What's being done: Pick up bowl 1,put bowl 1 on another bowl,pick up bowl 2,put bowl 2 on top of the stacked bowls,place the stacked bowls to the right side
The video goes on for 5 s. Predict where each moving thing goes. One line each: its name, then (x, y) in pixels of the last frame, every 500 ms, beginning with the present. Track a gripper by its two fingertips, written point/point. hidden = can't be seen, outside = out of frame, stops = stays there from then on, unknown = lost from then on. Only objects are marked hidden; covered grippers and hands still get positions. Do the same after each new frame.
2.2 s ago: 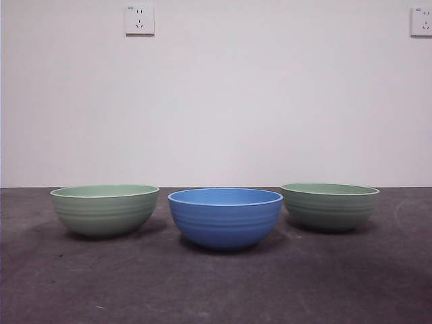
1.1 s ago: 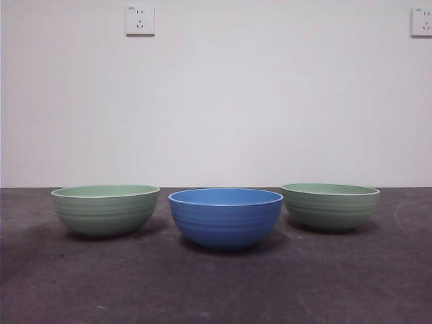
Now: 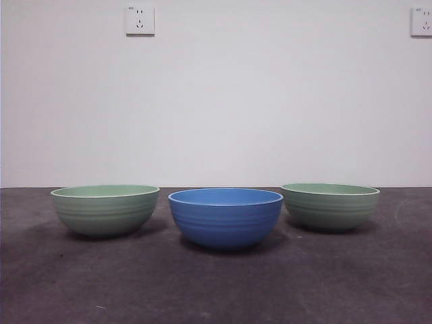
green bowl: (330, 207) (330, 207) (330, 207) (330, 207) (330, 207) (331, 191) (289, 167) (239, 170) (227, 199) stops
left gripper: outside outside outside outside outside outside outside outside outside (16, 135)/(62, 120) (39, 187)/(89, 179)
right gripper: outside (409, 34)/(431, 56) (366, 126)/(429, 148) (355, 171)/(410, 190) (361, 192)/(385, 200) (370, 186)/(381, 188) (328, 163)/(340, 162) (278, 164)/(292, 162) (269, 163)/(290, 165) (303, 71)/(333, 84) (352, 0)/(382, 18)

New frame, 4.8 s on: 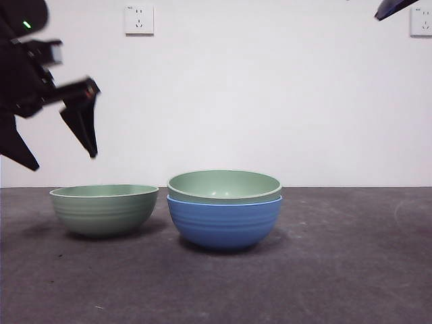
green bowl: (225, 201) (225, 201) (225, 201) (225, 201) (226, 202) (227, 204) (227, 204) (227, 204) (227, 204) (228, 201) (259, 197)
green bowl: (105, 211) (105, 211) (111, 187) (166, 109) (226, 151) (228, 186) (225, 188) (225, 188) (225, 188) (228, 184) (260, 180)
blue bowl: (225, 220) (225, 220) (225, 220) (225, 220) (226, 220) (227, 220) (227, 220) (227, 220) (227, 220) (228, 218) (259, 213)
left gripper: (36, 169)/(94, 157) (42, 209)/(83, 204) (63, 177)/(74, 178) (116, 97)/(127, 97) (176, 140)/(188, 140) (177, 167)/(196, 166) (157, 111)/(187, 103) (132, 26)/(163, 11) outside outside outside
right gripper: (348, 0)/(377, 18) (357, 0)/(388, 17) (364, 4)/(395, 20) (366, 6)/(397, 22) (372, 11)/(404, 28) (375, 13)/(408, 30) (341, 37)/(385, 58) (269, 118)/(329, 146) (251, 184)/(295, 211) (265, 188)/(285, 208) (298, 188)/(315, 198)

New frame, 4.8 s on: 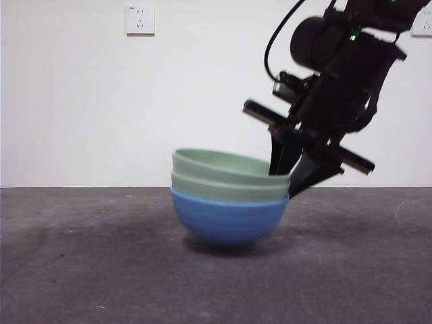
green bowl: (229, 198) (296, 197) (338, 197) stops
green bowl: (230, 180) (296, 180) (338, 182) stops
blue bowl: (229, 215) (296, 211) (338, 210) stops
right gripper: (269, 187)/(286, 199) (333, 188)/(349, 197) (369, 187)/(391, 201) (372, 159)/(406, 179) (402, 86)/(429, 102) (429, 31)/(431, 47) outside outside outside outside outside

